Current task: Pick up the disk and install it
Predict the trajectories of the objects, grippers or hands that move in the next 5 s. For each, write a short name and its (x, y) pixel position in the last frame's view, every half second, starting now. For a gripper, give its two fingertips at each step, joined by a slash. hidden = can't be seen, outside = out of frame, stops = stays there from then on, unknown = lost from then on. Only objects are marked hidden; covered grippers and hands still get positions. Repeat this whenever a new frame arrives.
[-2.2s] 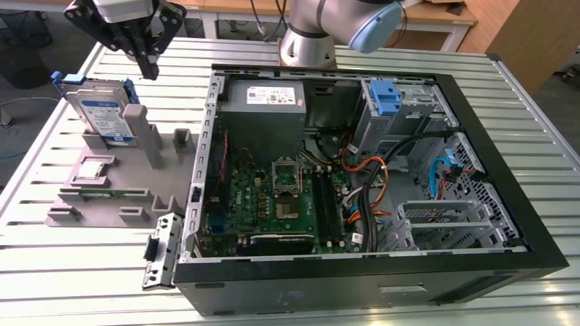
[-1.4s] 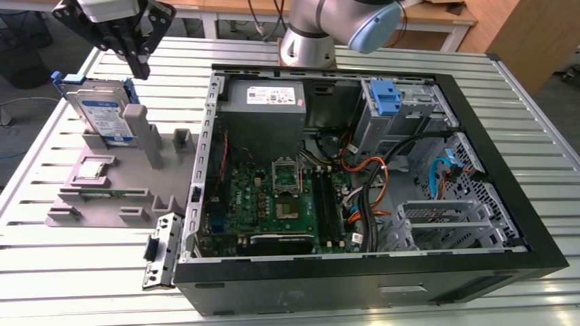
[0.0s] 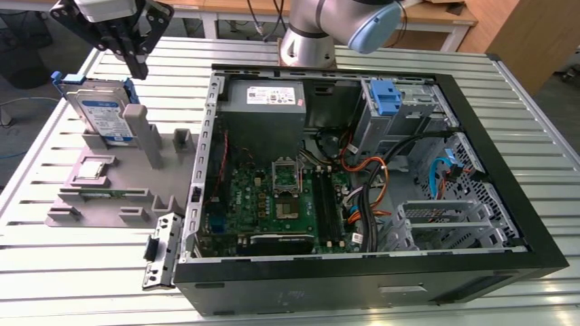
black robot gripper: (137, 78)/(144, 78) (135, 78)/(142, 78) (132, 78)/(139, 78) (130, 78)/(137, 78) (128, 78)/(134, 78) (126, 78)/(132, 78) (122, 78)/(128, 78) (118, 78)/(124, 78) (113, 78)/(120, 78) (107, 78)/(113, 78) (101, 78)/(107, 78)

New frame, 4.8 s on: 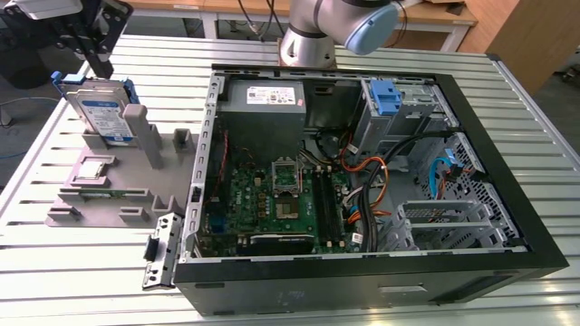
black robot gripper: (102, 78)/(109, 78) (98, 78)/(104, 78) (94, 76)/(100, 76) (93, 74)/(100, 74) (92, 72)/(98, 72) (89, 72)/(95, 72) (86, 72)/(93, 72) stops

